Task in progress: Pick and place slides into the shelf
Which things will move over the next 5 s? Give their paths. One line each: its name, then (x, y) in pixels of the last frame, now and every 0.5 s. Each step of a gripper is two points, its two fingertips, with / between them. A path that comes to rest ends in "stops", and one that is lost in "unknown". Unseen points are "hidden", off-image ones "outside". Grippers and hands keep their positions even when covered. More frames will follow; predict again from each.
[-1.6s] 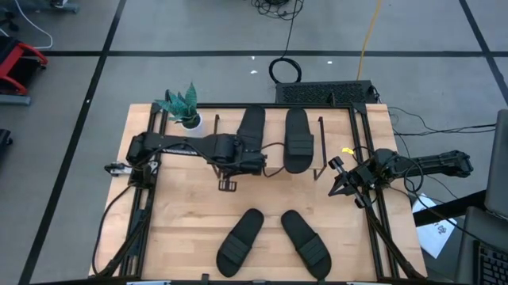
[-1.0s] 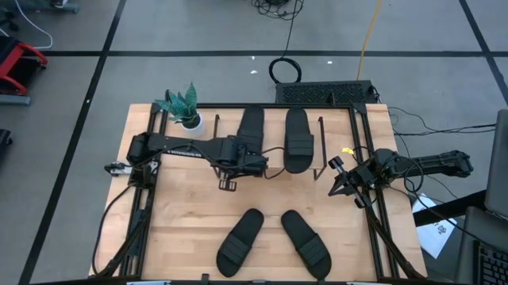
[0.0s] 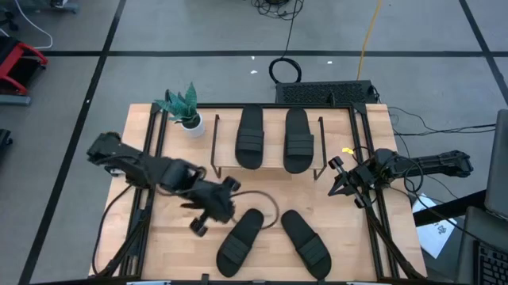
robot's left gripper: (232, 216)/(232, 216) (233, 227)/(233, 227) (232, 209)/(232, 209) (211, 183)/(211, 183) (206, 187)/(206, 187) (204, 174)/(204, 174) (206, 177)/(206, 177) stops
robot's right gripper: (329, 195)/(329, 195) (328, 195)/(328, 195) (326, 196)/(326, 196) (326, 196)/(326, 196) (326, 196)/(326, 196) (323, 197)/(323, 197) (323, 197)/(323, 196) (317, 221)/(313, 215) (324, 247)/(320, 240) (318, 251)/(316, 244) (316, 257)/(313, 249)

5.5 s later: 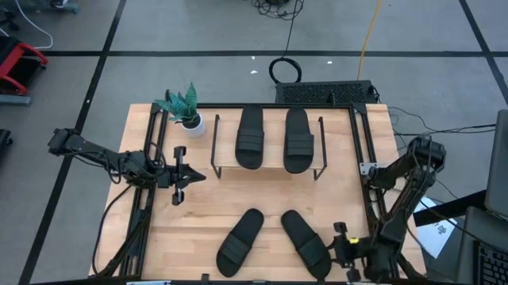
black slide sandal: (306, 245) (306, 245) (306, 244) (305, 244) (306, 244) (306, 244) (302, 236) (297, 223) (292, 211) (291, 214) (291, 217)
robot's right gripper: (326, 261)/(324, 252) (321, 259)/(320, 253) (317, 255)/(317, 255) (317, 244)/(316, 239) (314, 251)/(309, 235) (313, 253)/(307, 240) (312, 255)/(308, 248) (300, 241)/(300, 240) (292, 220)/(292, 219) (294, 224)/(291, 216) (294, 231)/(290, 218)

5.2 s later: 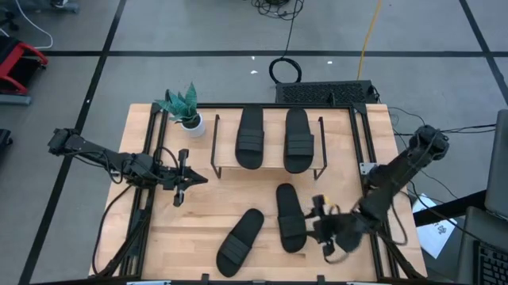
black slide sandal: (291, 219) (291, 219) (291, 219) (291, 218) (292, 214) (294, 210) (295, 204) (297, 194) (299, 185) (298, 183) (297, 181)
robot's right gripper: (300, 231)/(298, 220) (299, 228)/(299, 225) (297, 229)/(297, 229) (296, 240)/(296, 239) (292, 239)/(295, 226) (292, 228)/(296, 219) (298, 216)/(299, 216) (302, 198)/(302, 198) (302, 185)/(303, 184) (294, 194)/(296, 190) (292, 202)/(296, 195)

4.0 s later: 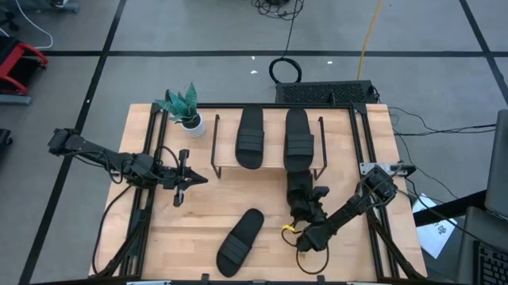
black slide sandal: (299, 185) (298, 183) (297, 181) (295, 179) (296, 175) (297, 169) (297, 169) (297, 169) (297, 169) (298, 167) (298, 165)
robot's right gripper: (302, 185)/(303, 184) (294, 194)/(296, 190) (292, 202)/(296, 195) (287, 217)/(287, 217) (291, 208)/(291, 208) (293, 201)/(293, 201) (296, 206)/(296, 206) (296, 210)/(296, 210) (289, 209)/(289, 209) (290, 198)/(290, 198) (287, 216)/(287, 216)

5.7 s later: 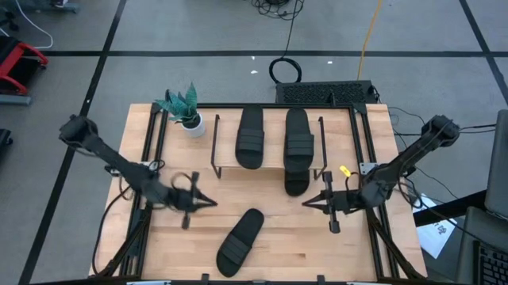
black slide sandal: (240, 242) (240, 242) (240, 242) (240, 242) (240, 242) (244, 239) (246, 226) (249, 214) (249, 192) (248, 171) (247, 172)
robot's left gripper: (217, 204)/(217, 206) (223, 228)/(224, 229) (225, 253)/(223, 263) (231, 247)/(225, 268) (238, 234)/(233, 254) (240, 234)/(237, 246) (236, 239)/(236, 239) (245, 215)/(245, 216) (249, 187)/(250, 188) (246, 173)/(246, 173) (243, 174)/(243, 175)

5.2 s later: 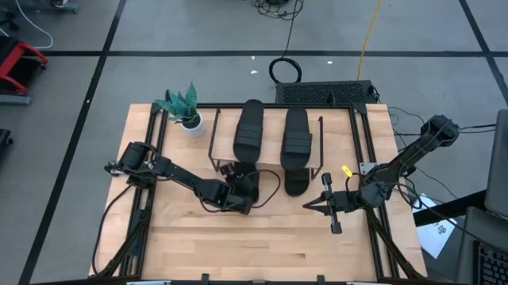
black slide sandal: (247, 173) (247, 175) (248, 184) stops
robot's left gripper: (244, 178)/(246, 182) (243, 177)/(248, 190) (245, 179)/(248, 192) (241, 175)/(248, 193) (242, 178)/(248, 197) (245, 178)/(249, 198) (253, 213)/(253, 226) (253, 221)/(253, 221) (224, 195)/(224, 195) (202, 159)/(202, 159) (197, 150)/(197, 150)

